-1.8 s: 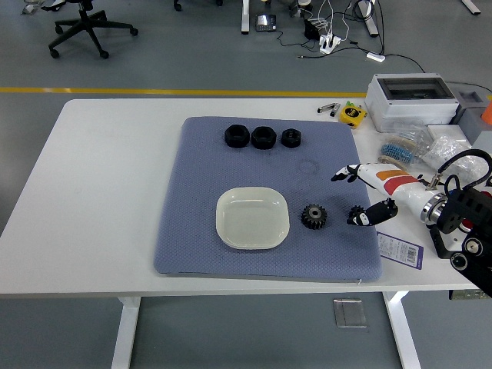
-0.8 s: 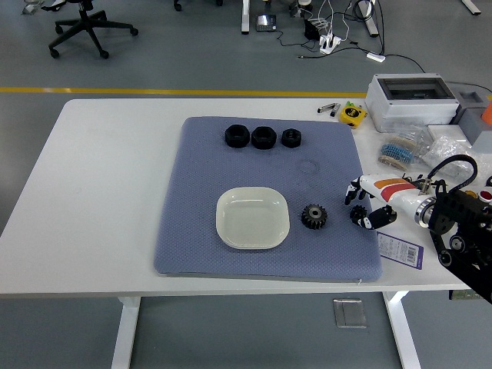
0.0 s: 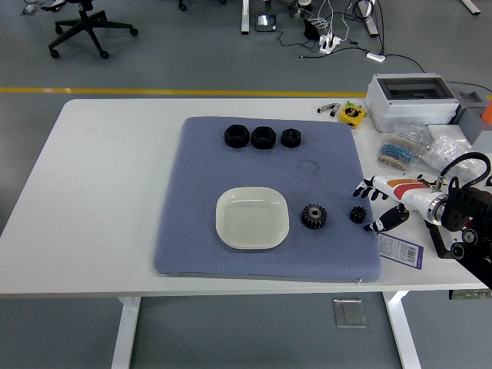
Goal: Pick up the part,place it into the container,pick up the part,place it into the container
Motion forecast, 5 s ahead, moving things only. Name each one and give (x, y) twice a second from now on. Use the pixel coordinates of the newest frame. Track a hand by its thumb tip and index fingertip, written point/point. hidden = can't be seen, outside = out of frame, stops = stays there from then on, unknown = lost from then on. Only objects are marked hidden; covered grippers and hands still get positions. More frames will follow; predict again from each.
small black gear: (357, 214) (357, 214) (357, 215) (356, 216) (352, 212) (347, 209) (338, 205) (298, 195) (253, 208) (248, 228) (248, 228)
white and black robot hand: (365, 228)/(354, 195) (364, 228)/(355, 204) (363, 225)/(355, 205) (362, 225)/(355, 208) (357, 221)/(353, 205) (352, 217)/(349, 203) (343, 212)/(341, 198) (303, 203)/(299, 188) (262, 207)/(254, 177) (283, 222)/(271, 176) (313, 234)/(304, 196)

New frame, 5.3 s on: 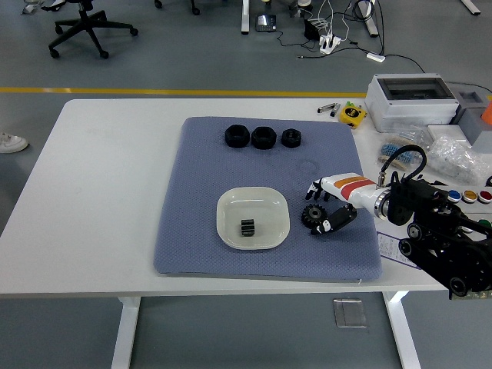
large black gear: (314, 217) (314, 217) (307, 210) (282, 194) (257, 192) (254, 206) stops
white and black robot hand: (312, 232)/(307, 198) (311, 230)/(313, 204) (303, 222)/(308, 198) (276, 208)/(282, 182) (252, 204)/(259, 179) (258, 207)/(261, 182) (269, 172)/(279, 146) (306, 131)/(309, 118) (384, 98)/(357, 101) (411, 110)/(373, 118) (410, 113)/(372, 120)

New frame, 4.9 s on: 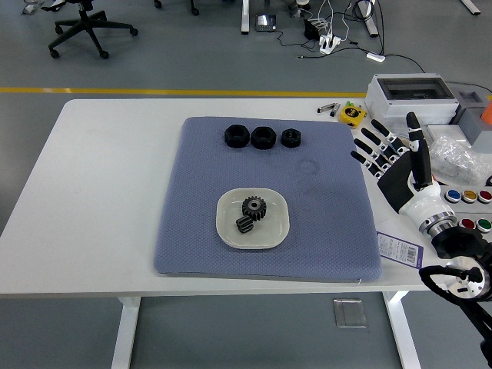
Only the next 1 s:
white and black robot hand: (411, 114)/(373, 121) (406, 109)/(370, 115) (402, 108)/(366, 116)

